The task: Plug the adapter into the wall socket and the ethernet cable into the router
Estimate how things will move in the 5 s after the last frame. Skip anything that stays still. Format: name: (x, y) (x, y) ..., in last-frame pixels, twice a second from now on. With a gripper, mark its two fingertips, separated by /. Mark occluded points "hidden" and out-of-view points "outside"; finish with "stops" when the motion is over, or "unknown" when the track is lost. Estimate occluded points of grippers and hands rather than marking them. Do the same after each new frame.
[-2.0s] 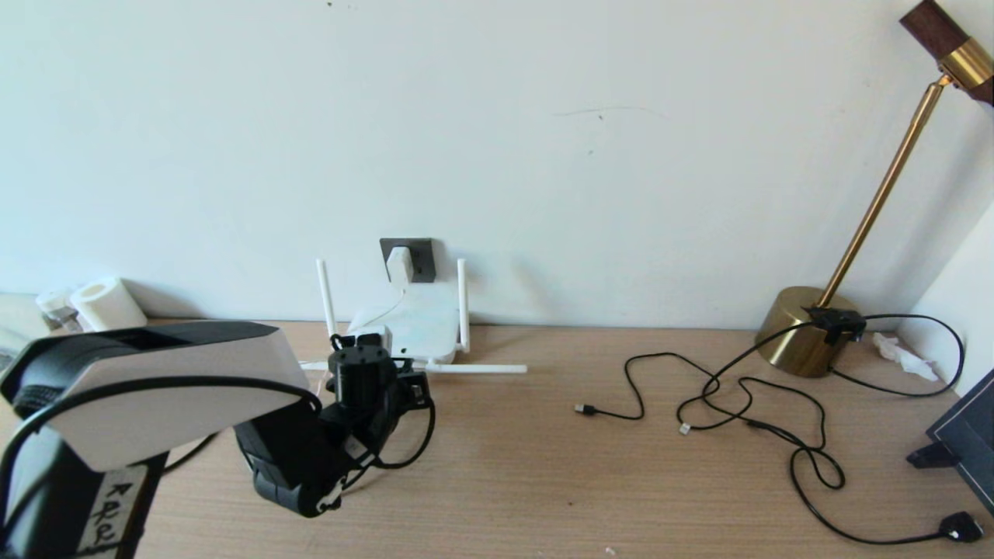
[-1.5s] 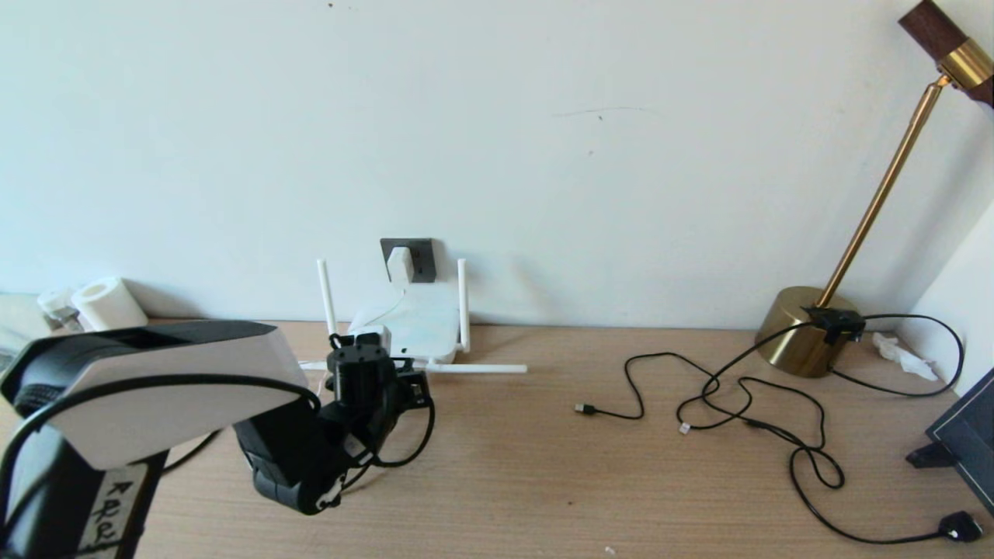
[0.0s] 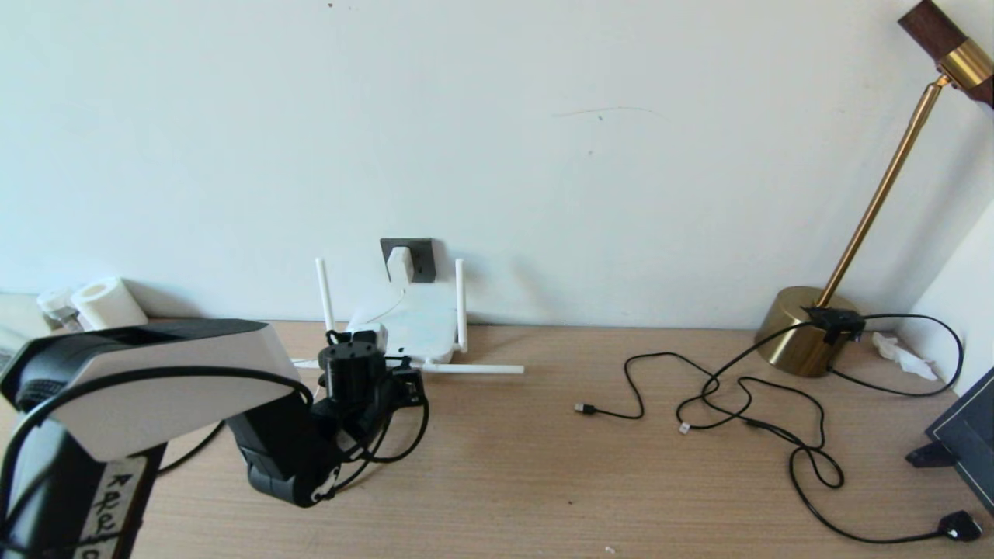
black robot gripper: (393, 368)/(407, 370) (393, 368)/(407, 370) (392, 366)/(406, 368) (386, 364)/(407, 366) (366, 351)/(389, 356) (337, 328)/(354, 336) (308, 306)/(318, 316) outside outside outside outside

